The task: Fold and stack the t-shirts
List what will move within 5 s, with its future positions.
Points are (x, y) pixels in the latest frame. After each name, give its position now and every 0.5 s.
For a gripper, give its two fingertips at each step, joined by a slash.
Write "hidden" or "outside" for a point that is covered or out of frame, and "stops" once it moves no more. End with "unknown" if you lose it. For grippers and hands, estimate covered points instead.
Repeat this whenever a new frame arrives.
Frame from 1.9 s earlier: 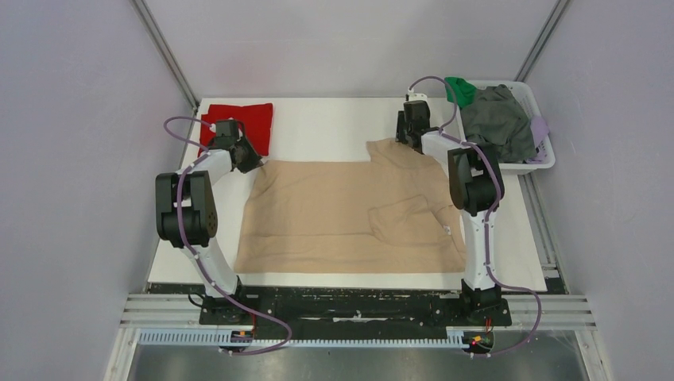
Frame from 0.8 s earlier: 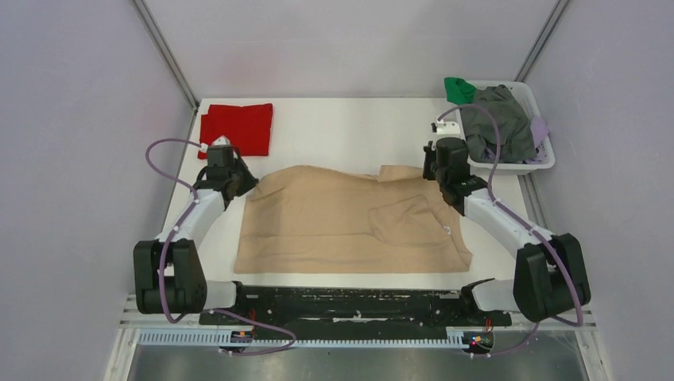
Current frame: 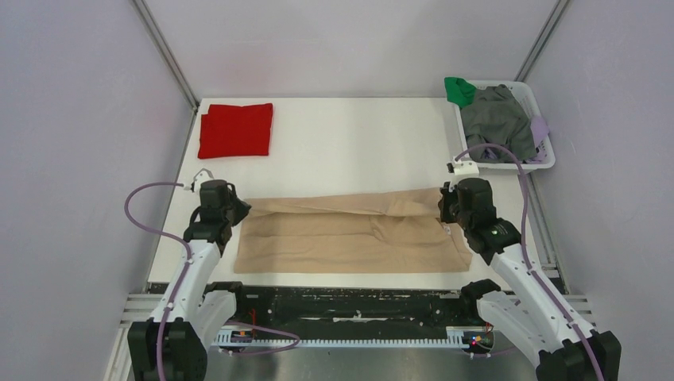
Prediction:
tan t-shirt: (353, 233) (353, 234) (353, 234) (351, 229) (352, 201) (352, 191) stops
robot's left gripper: (245, 204)/(245, 204) (225, 232)/(242, 210) (237, 215)/(254, 192) (260, 224)/(279, 205) (280, 229)/(302, 214) (327, 240)/(350, 230) (351, 258)/(377, 257) (306, 252)/(333, 251) (301, 271)/(317, 269) (315, 270)/(315, 270) (315, 272)/(315, 272)
robot's right gripper: (440, 203)/(441, 203) (420, 241)/(441, 239) (410, 236)/(436, 231) (404, 236)/(430, 237) (396, 169)/(421, 173) (358, 113)/(376, 118) (337, 114)/(356, 115) (373, 136)/(398, 132) (387, 222)/(411, 216) (382, 257)/(404, 246) (379, 280)/(392, 270)

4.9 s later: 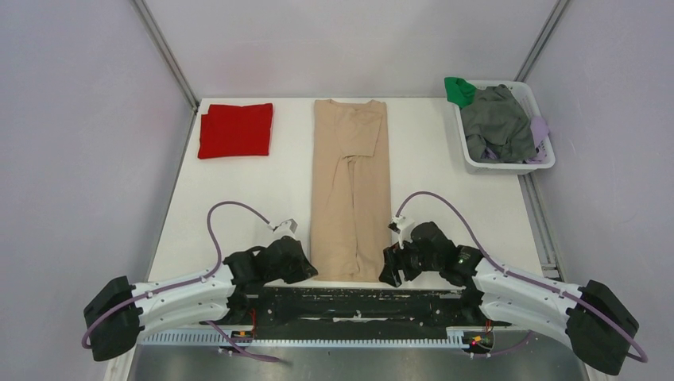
tan t-shirt: (352, 190) (350, 193) (350, 195) (350, 180) (350, 169) (350, 163) stops
robot's left gripper: (316, 271)/(316, 271) (314, 274)/(314, 274) (314, 275)/(314, 275) (323, 240)/(323, 240) (318, 202)/(318, 202) (319, 176)/(319, 176) (311, 174)/(325, 169) (299, 170)/(324, 161) (291, 213)/(316, 203) (291, 220)/(316, 210) (294, 219)/(318, 210)
robot's right gripper: (379, 279)/(393, 268) (386, 278)/(386, 277) (385, 278)/(385, 278) (381, 246)/(381, 246) (377, 203)/(378, 203) (377, 180)/(377, 180) (368, 174)/(384, 172) (374, 177)/(399, 173) (374, 205)/(397, 204) (383, 212)/(392, 212) (387, 214)/(387, 214)

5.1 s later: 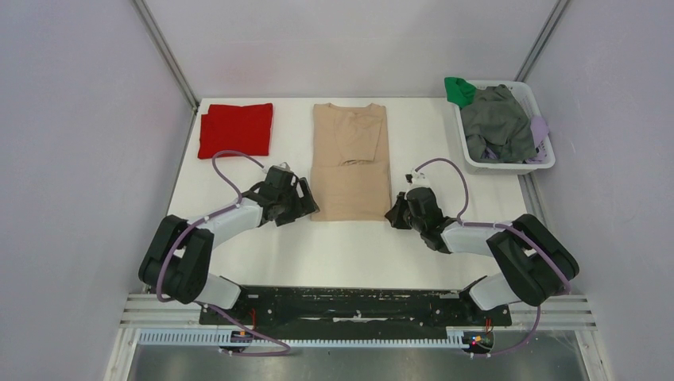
tan t-shirt: (351, 163) (351, 163) (351, 163) (351, 164) (349, 185) (343, 195) (342, 193) (342, 187) (343, 183) (342, 176) (343, 173)
robot's left gripper: (296, 218)/(318, 209) (312, 217)/(319, 214) (312, 219)/(319, 216) (316, 220)/(316, 220) (309, 231)/(309, 231) (299, 230)/(299, 230) (300, 189)/(300, 189) (301, 162)/(301, 162) (308, 146)/(308, 146) (315, 139)/(315, 139) (308, 132)/(330, 122)
robot's right gripper: (387, 215)/(388, 215) (387, 215)/(387, 215) (387, 215)/(387, 215) (387, 215)/(387, 215) (382, 235)/(382, 235) (378, 249)/(378, 249) (381, 207)/(381, 207) (382, 176)/(382, 176) (382, 161)/(382, 161) (382, 156)/(382, 156) (384, 140)/(401, 145)

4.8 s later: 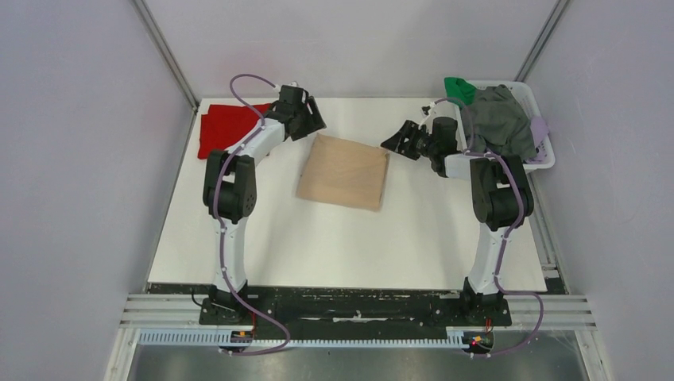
tan t-shirt: (343, 173) (343, 173) (343, 175) (364, 213) (364, 213) (364, 212) (368, 208) (341, 183) (298, 148) (272, 125) (261, 118)
robot's left gripper: (308, 134)/(325, 126) (320, 134)/(341, 124) (328, 144)/(347, 131) (324, 183)/(346, 172) (317, 182)/(341, 172) (316, 211)/(341, 205) (339, 206)/(343, 205) (321, 175)/(321, 175) (276, 131)/(276, 131) (261, 102)/(261, 102) (254, 96)/(254, 96)
robot's right gripper: (382, 145)/(393, 149) (365, 145)/(382, 146) (358, 149)/(376, 152) (364, 181)/(383, 178) (382, 170)/(407, 165) (417, 194)/(447, 195) (425, 201)/(456, 201) (425, 203)/(455, 203) (424, 206)/(454, 205) stops

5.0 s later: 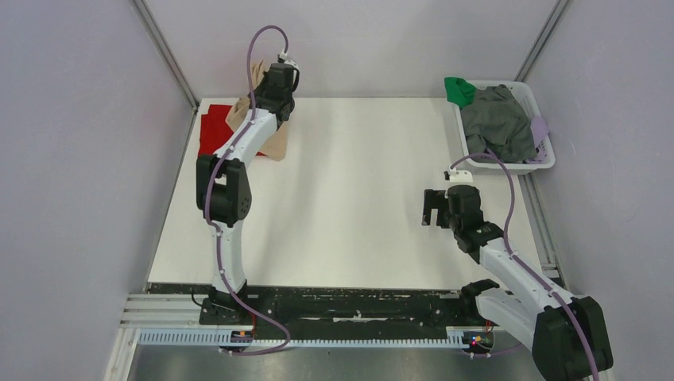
tan t-shirt: (260, 118) (252, 108) (240, 114) (241, 114) (253, 109) (258, 108) (253, 114) (245, 119) (238, 122) stops
robot's left gripper: (253, 96)/(253, 96) (245, 82)/(245, 82) (233, 94)/(233, 94) (235, 95)/(235, 95) (245, 86)/(245, 86) (250, 88)/(250, 88) (244, 98)/(244, 98) (229, 103)/(229, 103) (216, 110)/(229, 113) (210, 106)/(236, 108) (245, 115)/(273, 107)

